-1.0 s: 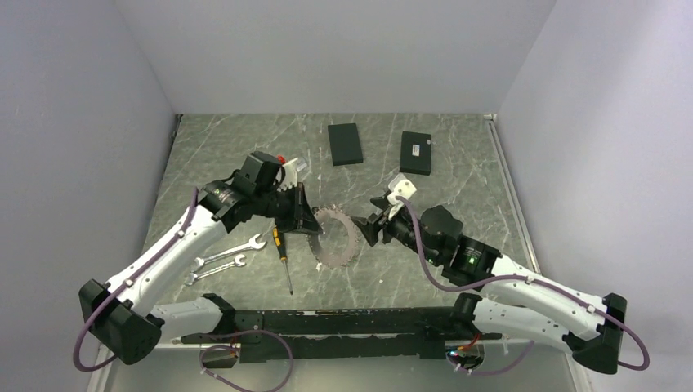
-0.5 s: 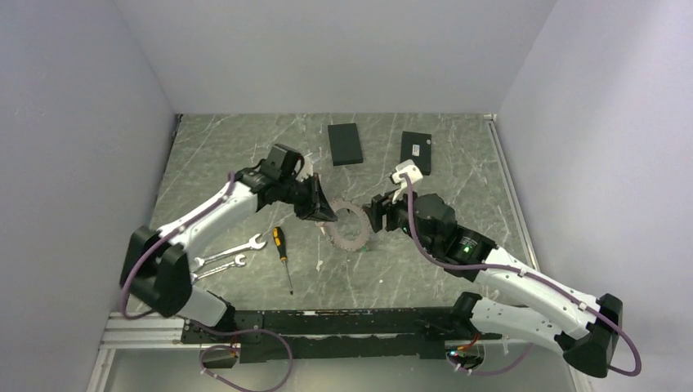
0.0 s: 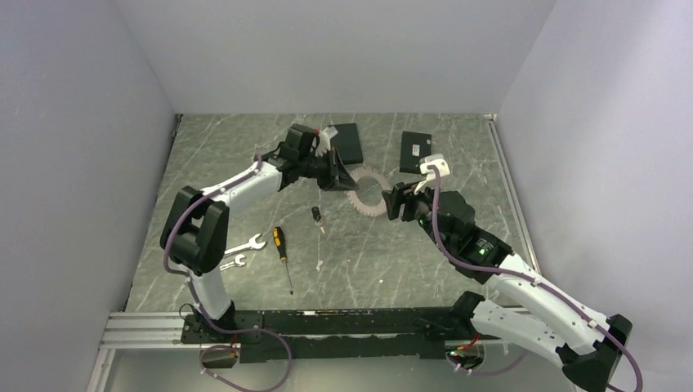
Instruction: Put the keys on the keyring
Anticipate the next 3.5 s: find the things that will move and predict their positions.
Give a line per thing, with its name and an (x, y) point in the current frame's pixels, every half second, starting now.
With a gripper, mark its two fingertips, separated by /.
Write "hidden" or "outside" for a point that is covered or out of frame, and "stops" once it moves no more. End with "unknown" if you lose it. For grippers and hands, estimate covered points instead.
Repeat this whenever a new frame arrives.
large metal keyring disc: (369, 191) (365, 230) (363, 246) stops
robot's left gripper: (358, 189)/(358, 189) (350, 234)/(350, 234) (329, 249)/(349, 239) (292, 196)/(320, 200) (227, 191)/(262, 200) stops
robot's right gripper: (384, 190)/(407, 184) (384, 190)/(407, 183) (383, 189)/(406, 183) (377, 189)/(405, 178) (364, 186)/(393, 173) (355, 182)/(382, 173) stops

